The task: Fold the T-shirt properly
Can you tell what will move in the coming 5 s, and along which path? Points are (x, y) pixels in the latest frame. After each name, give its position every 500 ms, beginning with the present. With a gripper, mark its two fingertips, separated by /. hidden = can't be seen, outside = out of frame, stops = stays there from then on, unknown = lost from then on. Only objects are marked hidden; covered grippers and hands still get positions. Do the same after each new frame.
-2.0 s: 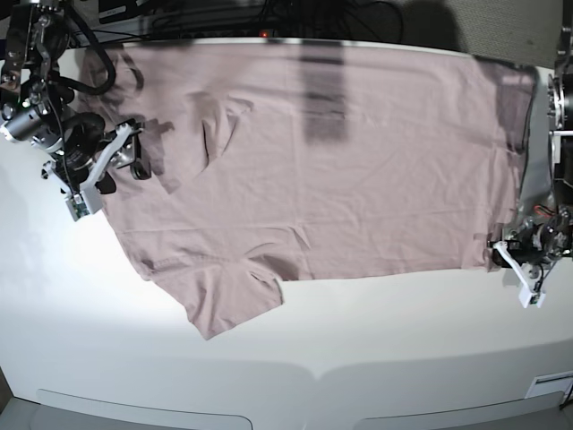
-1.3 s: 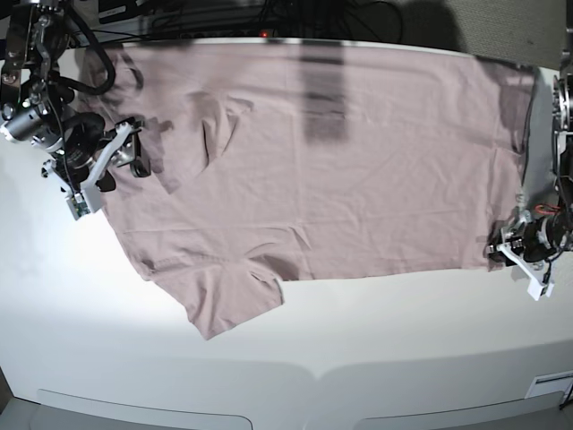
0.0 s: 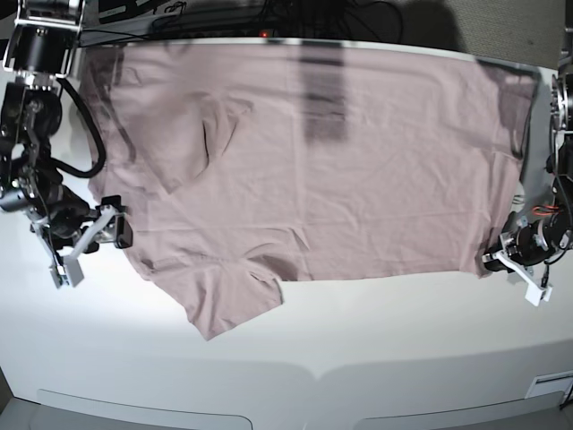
pink T-shirt: (299, 167) (299, 167) (300, 167) (300, 167) (297, 175) (291, 194) (284, 208) (282, 209) (283, 206) (285, 198) (289, 187)
robot's left gripper: (487, 266)/(486, 266) (486, 272)/(485, 272) (486, 271)/(485, 272) (486, 270)/(486, 270) (488, 269)/(487, 269) (474, 300)/(473, 300) (478, 308)/(477, 308) (485, 289)/(485, 289) (482, 282)/(481, 282) (516, 278)/(515, 278) (508, 272)/(508, 272)
robot's right gripper: (136, 245)/(108, 254) (149, 271)/(123, 278) (164, 252)/(139, 256) (163, 250)/(153, 252) (151, 257)/(150, 257) (144, 308)/(142, 308) (124, 307)/(123, 307) (124, 323)/(123, 323) (142, 287)/(141, 288) (118, 287)/(117, 288) (119, 269)/(118, 269)

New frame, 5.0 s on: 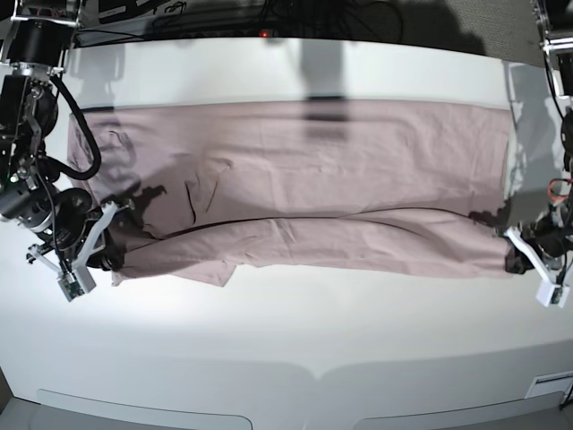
pink T-shirt: (289, 187) (293, 184) (283, 167) (283, 165) (289, 162) (288, 158) (284, 154) (282, 153) (280, 153) (279, 155) (278, 158)
robot's left gripper: (508, 272)/(508, 272) (501, 240)/(500, 240) (503, 247)/(502, 246) (512, 246)/(511, 245) (506, 212)/(505, 211) (504, 190)/(503, 189) (503, 169)/(502, 169) (499, 154)/(498, 153) (499, 153)/(498, 152) (496, 176)/(482, 169) (449, 179)/(434, 176)
robot's right gripper: (119, 269)/(118, 269) (121, 234)/(119, 235) (67, 231)/(66, 232) (73, 229)/(71, 230) (86, 201)/(84, 201) (90, 155)/(88, 155) (67, 151)/(66, 152) (79, 139)/(78, 140) (85, 131)/(75, 134) (89, 146)/(74, 151) (142, 158)/(129, 161)

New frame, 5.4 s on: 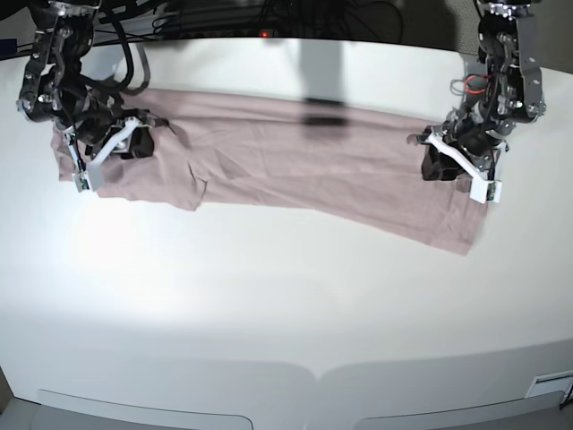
pink T-shirt: (278, 161) (279, 194) (288, 215) (290, 215) (290, 215) (290, 215) (289, 215) (288, 215) (287, 215) (284, 213) (281, 211)
robot's left gripper: (436, 168)/(423, 167) (443, 189)/(429, 187) (448, 207)/(436, 207) (470, 223)/(456, 222) (491, 246)/(458, 240) (507, 270)/(471, 263) (530, 226)/(502, 222) (497, 223)/(472, 223) (472, 226)/(447, 225) (458, 216)/(437, 218) (448, 220)/(446, 220)
robot's right gripper: (155, 152)/(143, 155) (155, 205)/(144, 205) (160, 227)/(149, 227) (162, 246)/(144, 249) (159, 256)/(140, 260) (171, 269)/(154, 272) (181, 265)/(165, 268) (184, 278)/(168, 285) (192, 293)/(175, 306) stops

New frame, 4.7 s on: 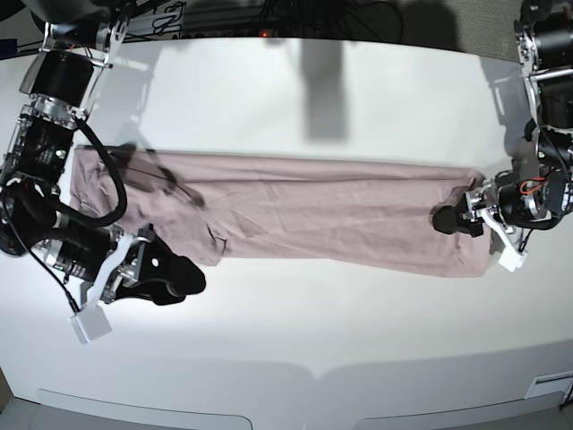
pink T-shirt: (283, 212) (278, 212) (269, 212) (246, 213) (229, 212) (224, 211) (216, 210) (214, 203) (218, 198) stops
robot's left gripper: (458, 217)/(437, 219) (448, 228)/(447, 228) (442, 247)/(441, 247) (379, 245)/(378, 245) (319, 258)/(317, 258) (303, 239)/(301, 239) (295, 231)/(293, 231) (254, 223)/(228, 213) (295, 231)/(268, 216) (293, 301)/(262, 284) (287, 274)/(257, 259)
robot's right gripper: (193, 293)/(175, 306) (192, 293)/(175, 306) (174, 304)/(153, 315) (168, 306)/(146, 316) (168, 306)/(146, 316) (168, 306)/(146, 316) (168, 306)/(147, 317) (168, 304)/(147, 315) (149, 290)/(127, 299) (44, 228)/(26, 223) (58, 199)/(45, 192)

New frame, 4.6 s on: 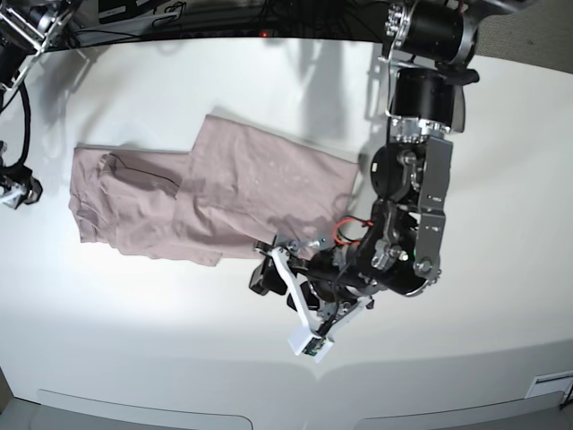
pink T-shirt: (218, 198) (223, 199) (228, 201) (227, 201) (225, 201) (224, 201) (225, 201) (226, 201) (233, 202) (252, 210) (275, 217)
robot's left gripper: (287, 298)/(256, 282) (293, 272)/(263, 256) (304, 244)/(274, 229) (307, 226)/(277, 211) (307, 226)/(277, 211) (306, 226)/(277, 211) (306, 225)/(277, 210) (306, 225)/(277, 210) (306, 225)/(277, 210) (316, 217)/(287, 204) (313, 221)/(285, 209)
robot's right gripper: (39, 206)/(22, 202) (67, 200)/(55, 192) (123, 224)/(110, 219) (116, 233)/(115, 233) (91, 217)/(77, 213) (95, 218)/(74, 213) (107, 215)/(91, 205) (127, 209)/(117, 197) (124, 202)/(123, 201) (141, 254)/(140, 252) (222, 282)/(221, 281)

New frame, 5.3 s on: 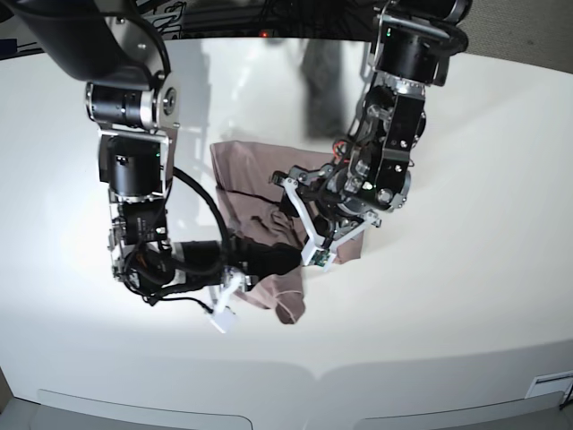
pink T-shirt: (289, 219) (305, 222) (312, 223) (316, 219) (322, 216) (326, 212) stops
robot's left gripper: (313, 221)/(286, 208) (341, 241)/(314, 226) (423, 281)/(396, 267) (450, 293)/(422, 281) (448, 293)/(420, 281) (448, 297)/(420, 285) (478, 311)/(450, 299) (507, 371)/(477, 365) (480, 331)/(450, 326) (403, 245)/(369, 232) (369, 176)/(336, 165)
robot's right gripper: (286, 268)/(284, 268) (330, 265)/(328, 264) (343, 260)/(342, 260) (361, 241)/(358, 241) (391, 210)/(377, 216) (381, 191)/(368, 200) (393, 225)/(380, 234) (350, 264)/(335, 274) (324, 324)/(308, 329) (310, 318)/(294, 324) (327, 271)/(312, 280)

